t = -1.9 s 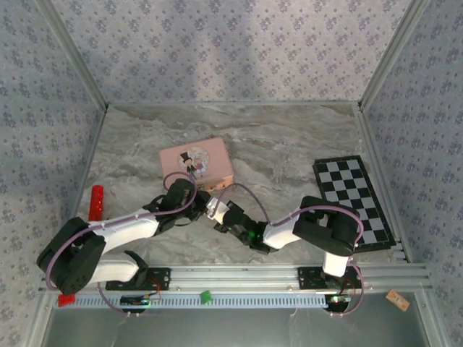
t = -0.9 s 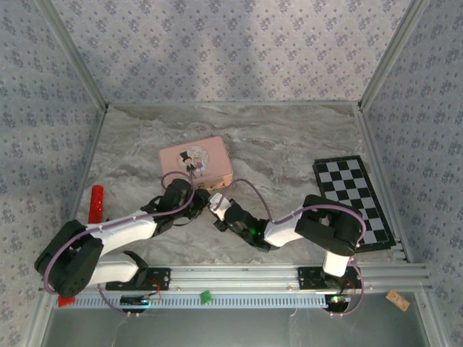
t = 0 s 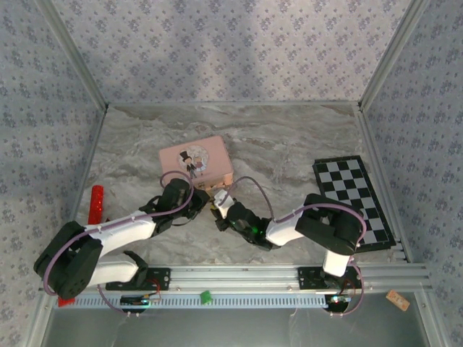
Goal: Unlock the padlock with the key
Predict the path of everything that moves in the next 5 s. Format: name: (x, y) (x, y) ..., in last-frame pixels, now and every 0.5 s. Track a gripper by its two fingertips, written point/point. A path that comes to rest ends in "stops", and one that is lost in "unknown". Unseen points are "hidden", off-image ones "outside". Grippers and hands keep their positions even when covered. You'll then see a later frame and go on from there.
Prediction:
pink box with cartoon lid: (197, 166) (196, 166) (196, 166) (196, 166) (197, 166) (198, 166) (198, 166) (199, 166) (202, 165) (205, 164) (207, 163)
brass padlock: (211, 197) (211, 197) (212, 197) (213, 196) (215, 195) (216, 194) (216, 194) (217, 195) (219, 195) stops
small metal key: hidden (215, 202) (216, 203) (218, 203) (221, 202) (224, 201) (223, 201) (222, 202) stops
robot's left gripper: (208, 198)/(209, 197) (208, 197)/(209, 196) (208, 199)/(210, 195) (201, 201)/(209, 192) (176, 187)/(188, 178) (157, 181)/(178, 174) (158, 182)/(178, 175) (164, 184)/(182, 177) (177, 184)/(195, 179) (181, 184)/(199, 179) (183, 184)/(201, 179)
robot's right gripper: (214, 204)/(214, 204) (214, 203)/(214, 203) (214, 204)/(214, 204) (222, 204)/(222, 204) (225, 203)/(225, 203) (225, 204)/(226, 204) (220, 204)/(226, 204) (220, 198)/(227, 193) (221, 197)/(226, 192) (220, 193)/(225, 190) (220, 190)/(225, 188)

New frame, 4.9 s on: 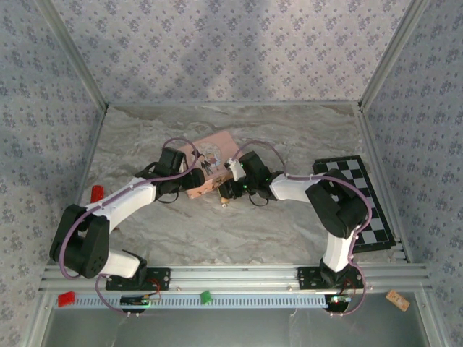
brass padlock: (223, 197) (223, 197) (222, 197) (224, 196) (225, 195) (225, 194) (227, 192) (232, 184) (234, 179) (249, 176) (270, 186)
small metal key: (224, 205) (224, 205) (221, 206) (223, 205) (224, 205) (223, 203) (224, 201) (228, 192) (231, 187) (244, 184) (266, 195)
robot's left gripper: (183, 184)/(201, 179) (183, 184)/(201, 179) (183, 184)/(201, 179) (183, 184)/(201, 179) (185, 184)/(202, 178) (188, 185)/(204, 178) (191, 187)/(208, 179) stops
robot's right gripper: (220, 190)/(225, 188) (221, 191)/(225, 190) (220, 188)/(223, 187) (221, 186)/(222, 186) (225, 185)/(225, 185) (228, 183)/(228, 183) (231, 182)/(232, 182) (238, 177)/(238, 177) (244, 173)/(244, 173) (254, 171)/(254, 171) (275, 177)/(275, 177)

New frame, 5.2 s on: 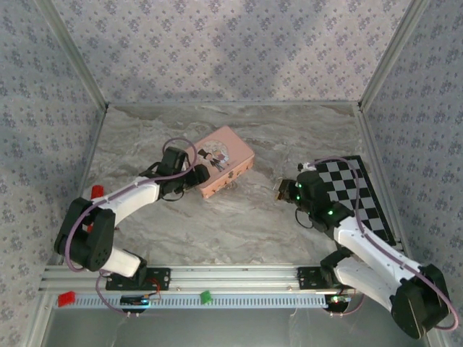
brass padlock: (279, 191) (292, 206) (289, 214) (281, 212) (274, 208) stops
small metal key: (276, 201) (290, 215) (288, 224) (281, 222) (275, 218) stops
robot's left gripper: (188, 183)/(205, 175) (179, 181)/(197, 173) (169, 191)/(187, 183) (165, 194)/(183, 185) (165, 193)/(183, 184) (164, 193)/(183, 184) (147, 189)/(166, 178) (128, 194)/(152, 182) (109, 193)/(134, 179) (111, 183)/(137, 173) (126, 172)/(151, 168)
robot's right gripper: (283, 183)/(283, 183) (295, 197)/(295, 197) (290, 205)/(290, 205) (279, 202)/(279, 202) (271, 197)/(271, 197) (269, 197)/(270, 197) (272, 185)/(282, 185) (292, 177)/(309, 175) (302, 172)/(322, 171) (314, 171)/(336, 174) (330, 172)/(351, 179)

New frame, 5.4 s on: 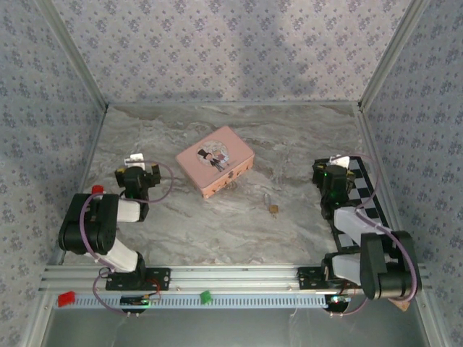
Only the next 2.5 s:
robot's right gripper: (323, 168)/(345, 173) (307, 167)/(329, 166) (308, 164)/(333, 164) stops

